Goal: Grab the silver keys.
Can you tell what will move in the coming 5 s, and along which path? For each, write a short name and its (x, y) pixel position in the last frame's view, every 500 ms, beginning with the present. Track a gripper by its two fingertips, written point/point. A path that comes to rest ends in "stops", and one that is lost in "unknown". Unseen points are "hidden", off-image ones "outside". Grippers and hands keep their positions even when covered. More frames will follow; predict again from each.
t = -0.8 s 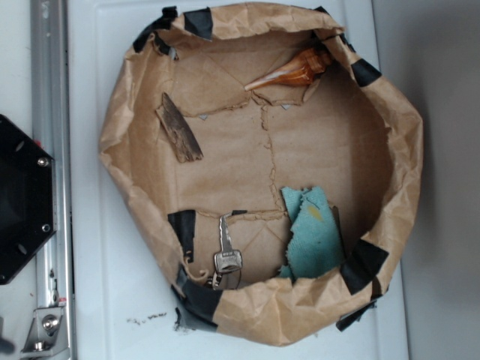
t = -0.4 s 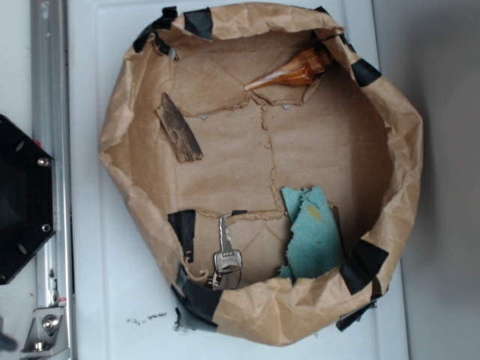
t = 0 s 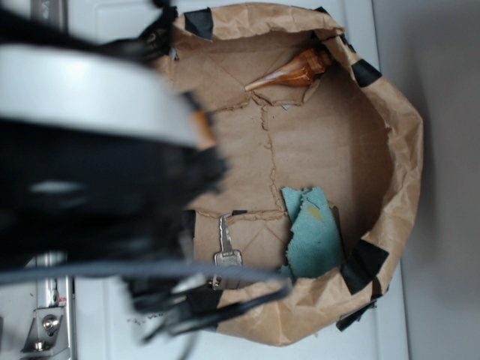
robot's right gripper: (132, 128)/(167, 235) (217, 101)/(285, 170) (167, 119)/(232, 176) (204, 145)/(262, 195) (224, 190)/(277, 240) (224, 190)/(277, 241) (228, 201)/(285, 246) (223, 226)/(282, 267) (232, 237)/(290, 275) (224, 254)/(280, 298) (204, 254)/(260, 301)

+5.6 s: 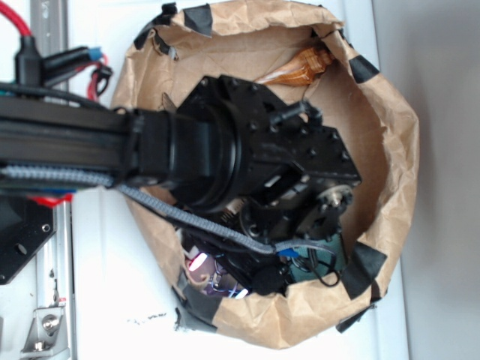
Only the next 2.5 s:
silver keys: (224, 263) hidden hidden hidden (218, 223) (289, 208)
robot's right gripper: (201, 252)/(255, 299) (212, 261)/(250, 294) (226, 270)/(242, 284) (230, 198)/(245, 215) (208, 143)/(224, 164) (257, 98)/(273, 118)

